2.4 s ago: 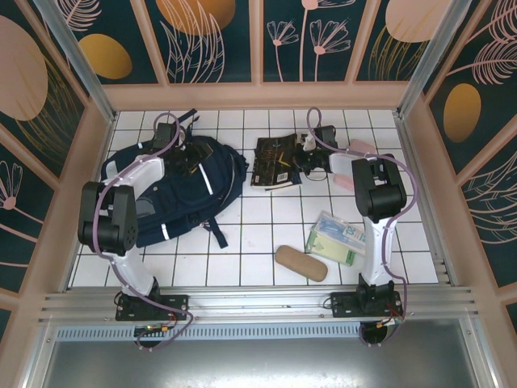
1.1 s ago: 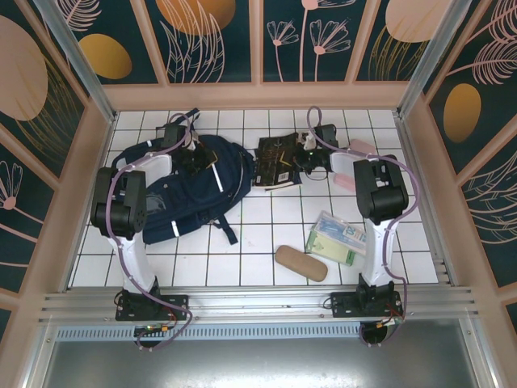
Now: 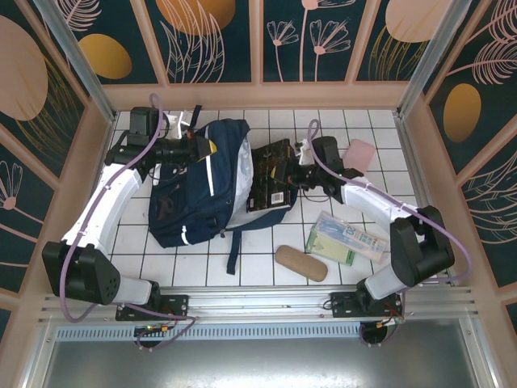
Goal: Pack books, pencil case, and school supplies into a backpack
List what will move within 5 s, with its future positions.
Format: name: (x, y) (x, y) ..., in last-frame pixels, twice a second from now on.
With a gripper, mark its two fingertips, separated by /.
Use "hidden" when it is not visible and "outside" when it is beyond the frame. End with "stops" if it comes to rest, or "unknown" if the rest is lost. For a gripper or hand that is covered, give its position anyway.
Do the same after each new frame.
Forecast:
navy backpack: (212, 186) (213, 188) (216, 188) (215, 186) (213, 185) (205, 186) (186, 190) (171, 196) stops
black book: (267, 175) (257, 174) hidden hidden hidden hidden hidden hidden hidden hidden hidden
left gripper: (217, 148)/(216, 151) (218, 154)/(217, 157) (219, 149)/(217, 153) (217, 147)/(216, 150) (215, 147)/(213, 150) (205, 150)/(203, 154) (189, 159)/(186, 164) (190, 152)/(183, 162) (262, 160)/(258, 171) (268, 159)/(261, 169) (272, 159)/(261, 169)
right gripper: (271, 173)/(273, 177) (260, 171)/(263, 175) (237, 172)/(238, 177) (221, 167)/(222, 171) (225, 161)/(226, 173) (244, 156)/(249, 168) (281, 141)/(291, 150) (288, 153)/(301, 162) (290, 158)/(304, 168) (288, 154)/(304, 167) (286, 152)/(302, 167)

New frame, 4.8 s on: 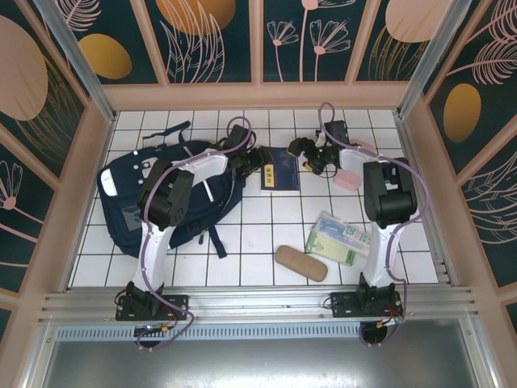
blue book with yellow label: (279, 169) (279, 169) (274, 168) (282, 170) (287, 171) (289, 171) (291, 169) (292, 169) (292, 168) (288, 172) (285, 173)
left gripper: (272, 158)/(262, 168) (272, 160)/(260, 170) (269, 161)/(258, 171) (269, 160)/(258, 170) (273, 162)/(262, 171) (278, 164)/(267, 173) (283, 164)/(272, 172) (290, 162)/(278, 171) (289, 163)/(279, 170) (284, 167)/(279, 173) (281, 169)/(279, 173)
right gripper: (288, 152)/(304, 166) (284, 153)/(300, 168) (284, 155)/(296, 172) (281, 149)/(288, 167) (286, 152)/(296, 169) (294, 158)/(309, 172) (297, 160)/(311, 173) (296, 159)/(309, 172) (296, 159)/(309, 172) (295, 165)/(307, 179) (291, 168)/(304, 182)

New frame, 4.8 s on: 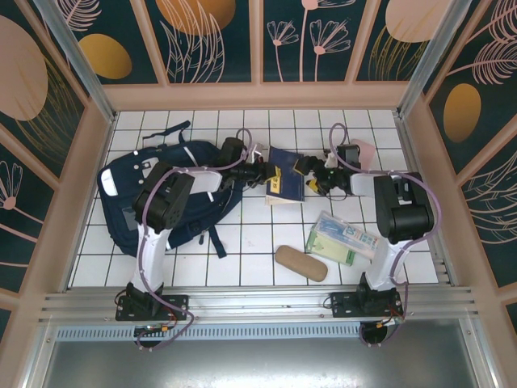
navy backpack: (169, 195) (169, 195) (170, 195) (171, 195) (171, 196) (174, 194) (193, 185) (230, 167) (221, 169) stops
blue book with yellow label: (285, 175) (286, 170) (292, 174) (299, 178) (304, 181) (303, 181) (302, 184) (295, 195) (283, 209) (282, 211) (291, 197)
left gripper: (280, 171)/(278, 175) (281, 167)/(279, 171) (257, 159)/(252, 166) (233, 151)/(224, 161) (212, 147)/(201, 160) (209, 157)/(199, 167) (227, 152)/(224, 157) (270, 151)/(268, 156) (260, 167)/(258, 173) (258, 174)/(255, 180) (246, 161)/(244, 166)
right gripper: (293, 169)/(306, 183) (288, 167)/(301, 179) (293, 172)/(303, 182) (298, 178)/(304, 184) (302, 183)/(305, 187) (301, 183)/(305, 187) (301, 185)/(305, 189) (296, 196)/(299, 200) (284, 209)/(287, 213) (283, 211)/(286, 215) (290, 198)/(293, 202)

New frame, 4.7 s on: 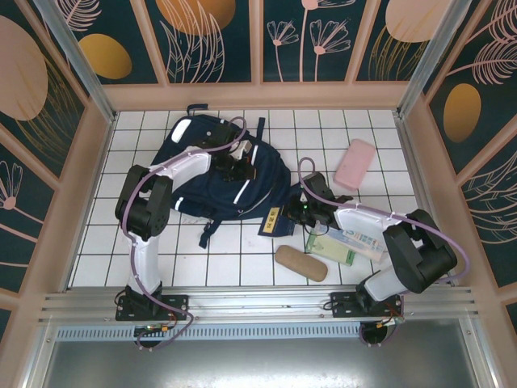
navy backpack: (220, 169) (219, 166) (218, 164) (221, 164) (221, 164) (220, 163) (219, 163) (219, 163) (215, 169) (211, 173) (209, 175)
blue book with yellow label: (282, 211) (298, 188) (306, 162) (271, 164) hidden hidden hidden hidden hidden hidden hidden
left gripper: (256, 174)/(254, 179) (239, 153)/(237, 157) (227, 138)/(225, 141) (229, 134)/(227, 138) (227, 133)/(226, 136) (226, 131)/(225, 135) (223, 130)/(222, 133) (217, 135)/(216, 139) (216, 147)/(215, 152) (226, 154)/(224, 160) (240, 157)/(238, 165)
right gripper: (283, 211)/(286, 215) (295, 190)/(298, 194) (301, 167)/(305, 171) (271, 164)/(274, 168) (254, 161)/(256, 167) (237, 158)/(239, 166) (229, 155)/(232, 167) (243, 148)/(250, 160) (266, 153)/(274, 162) (297, 172)/(304, 182) (330, 195)/(339, 209)

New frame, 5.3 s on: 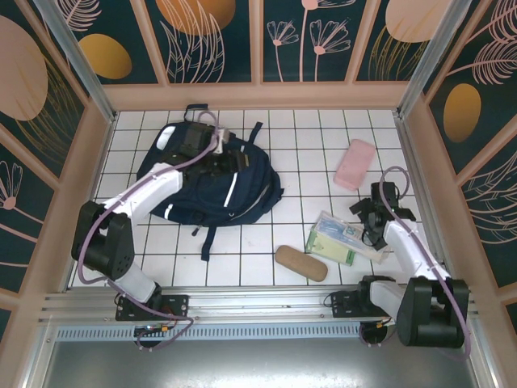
clear plastic stationery pouch: (351, 237) (346, 228) (333, 207) (331, 207) (322, 205) (314, 203) (311, 201) (311, 199) (310, 198) (308, 197) (306, 197)
green notepad: (332, 245) (329, 243) (320, 234) (320, 234) (317, 233) (315, 232) (314, 232) stops
left gripper: (248, 158)/(246, 167) (298, 183)/(296, 193) (304, 191)/(301, 201) (308, 186)/(305, 196) (309, 190)/(302, 200) (310, 194)/(299, 204) (293, 185)/(284, 194) (271, 173)/(266, 182) (250, 162)/(248, 169) (245, 159)/(243, 165) (244, 159)/(242, 164)
right gripper: (350, 209)/(360, 225) (346, 216)/(357, 235) (333, 204)/(346, 225) (337, 196)/(347, 211) (328, 194)/(337, 209) (320, 192)/(327, 207) (317, 191)/(323, 204) (315, 191)/(320, 200) (314, 191)/(318, 196) (312, 191)/(315, 195) (309, 191)/(313, 195)

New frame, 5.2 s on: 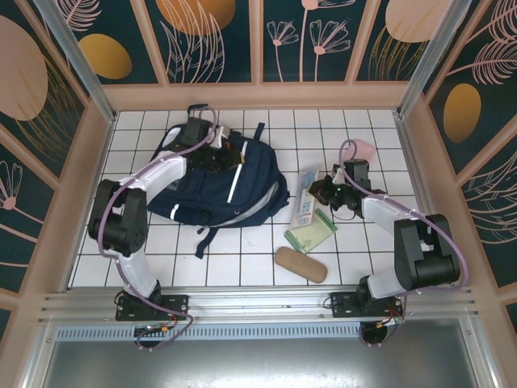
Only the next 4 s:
left gripper: (244, 159)/(242, 163) (237, 151)/(234, 155) (230, 142)/(227, 146) (223, 137)/(221, 141) (221, 137)/(218, 141) (221, 138)/(219, 142) (229, 149)/(223, 156) (253, 179)/(246, 190) (283, 226)/(277, 234)
right gripper: (309, 191)/(312, 195) (283, 182)/(286, 187) (258, 174)/(260, 179) (238, 167)/(241, 174) (235, 162)/(240, 174) (248, 157)/(258, 170) (283, 167)/(293, 176) (307, 195)/(320, 204) (312, 205)/(326, 215)

